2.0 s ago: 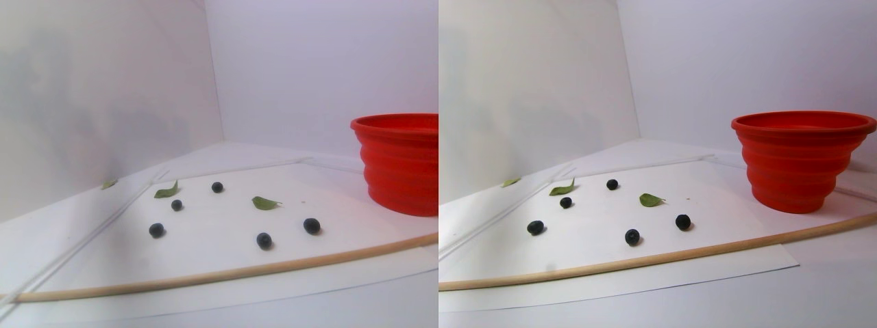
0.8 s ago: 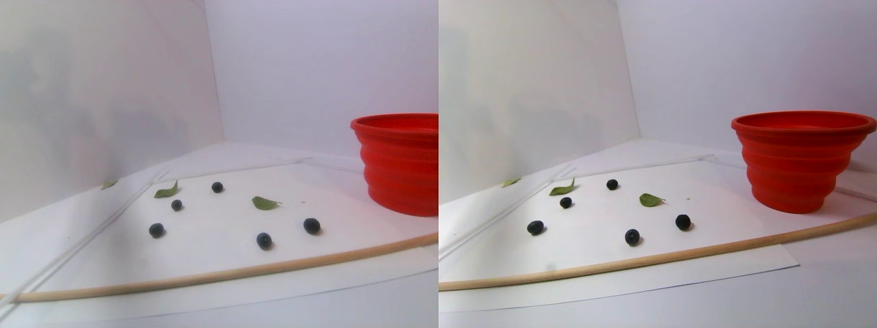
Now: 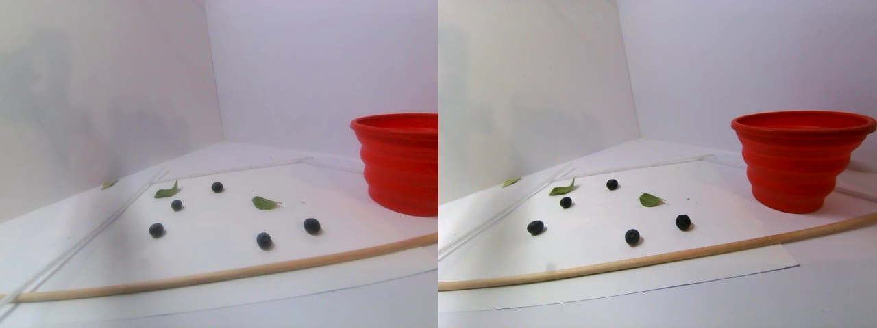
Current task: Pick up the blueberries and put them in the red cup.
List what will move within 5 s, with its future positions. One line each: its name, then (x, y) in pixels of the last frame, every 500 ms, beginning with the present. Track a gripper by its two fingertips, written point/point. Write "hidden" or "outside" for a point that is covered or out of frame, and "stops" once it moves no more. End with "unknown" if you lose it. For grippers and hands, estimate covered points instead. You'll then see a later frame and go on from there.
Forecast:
black gripper with pink fingertips: outside outside outside outside outside outside outside outside outside (234, 86)/(275, 82) (238, 113)/(282, 109)

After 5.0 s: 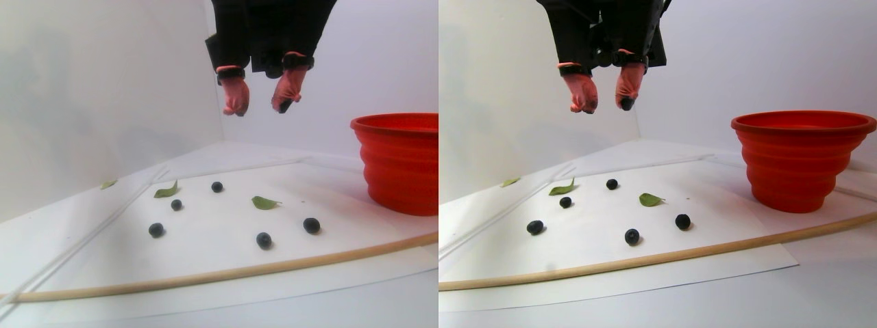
black gripper with pink fingertips: (238, 113)/(282, 109) (243, 140)/(285, 137) (242, 170)/(288, 168) (244, 199)/(292, 196) (246, 215)/(294, 212) (242, 227)/(290, 224) (240, 233)/(286, 230) (240, 237)/(283, 234) (240, 240)/(280, 236) (243, 244)/(282, 240) (248, 245)/(281, 241)

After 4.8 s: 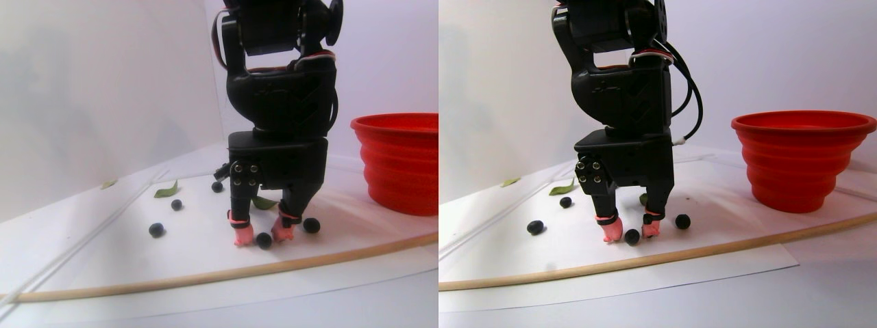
blueberry: (265, 241) (265, 241) (266, 237) (268, 233) (270, 230) (284, 207) (299, 177) (311, 150) (328, 123) (359, 104) (388, 92)
black gripper with pink fingertips: (247, 245)/(281, 241) (249, 245)/(281, 241) (251, 241)/(282, 236) (253, 236)/(283, 232) (255, 232)/(284, 228) (269, 210)/(298, 205) (284, 181)/(313, 175) (297, 155)/(324, 149) (313, 128)/(340, 121) (344, 111)/(373, 101) (373, 98)/(399, 87)

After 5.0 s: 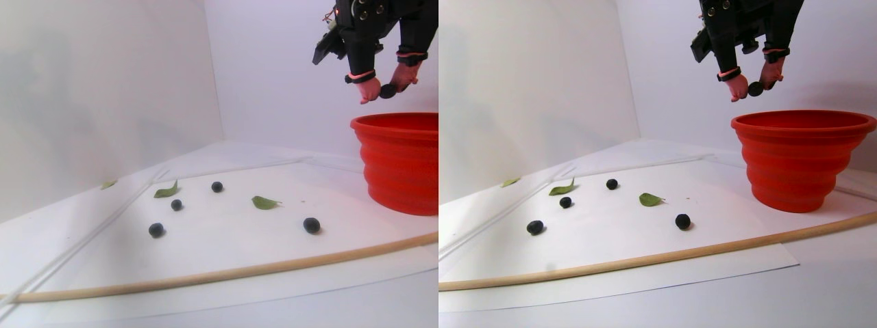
black gripper with pink fingertips: (373, 98)/(399, 87) (384, 109)/(417, 98) (375, 112)/(411, 100) (341, 102)/(377, 92) (315, 118)/(354, 111) (310, 140)/(348, 134) (305, 163)/(343, 158) (302, 187)/(341, 184) (297, 205)/(340, 202) (293, 214)/(337, 211) (293, 221)/(335, 219)

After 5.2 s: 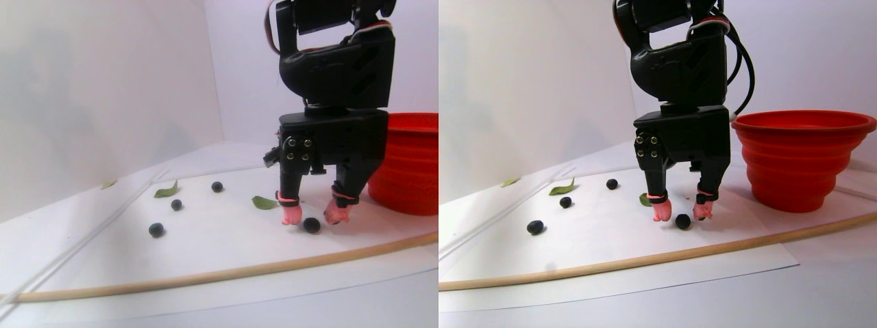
blueberry: (311, 225) (311, 225) (310, 227) (309, 229) (314, 229) (315, 213) (314, 180) (313, 147) (334, 126) (362, 108) (389, 94)
black gripper with pink fingertips: (293, 224)/(334, 221) (286, 227)/(327, 224) (289, 228)/(325, 226) (293, 230)/(325, 227) (299, 230)/(329, 227) (300, 215)/(330, 211) (299, 182)/(328, 178) (299, 150)/(326, 145) (320, 130)/(347, 123) (347, 114)/(373, 105) (374, 101)/(400, 90)

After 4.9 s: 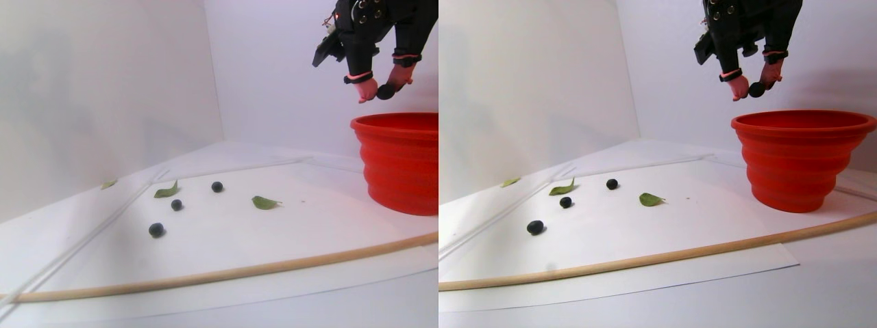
blueberry: (385, 92) (406, 104) hidden hidden hidden hidden hidden hidden hidden hidden hidden
black gripper with pink fingertips: (370, 98)/(396, 87) (389, 109)/(417, 98) (375, 112)/(407, 102) (340, 101)/(370, 90) (303, 102)/(333, 94) (262, 104)/(292, 98) (244, 119)/(274, 114) (226, 135)/(255, 130) (208, 150)/(237, 146) (206, 163)/(234, 159) (207, 168)/(234, 164)

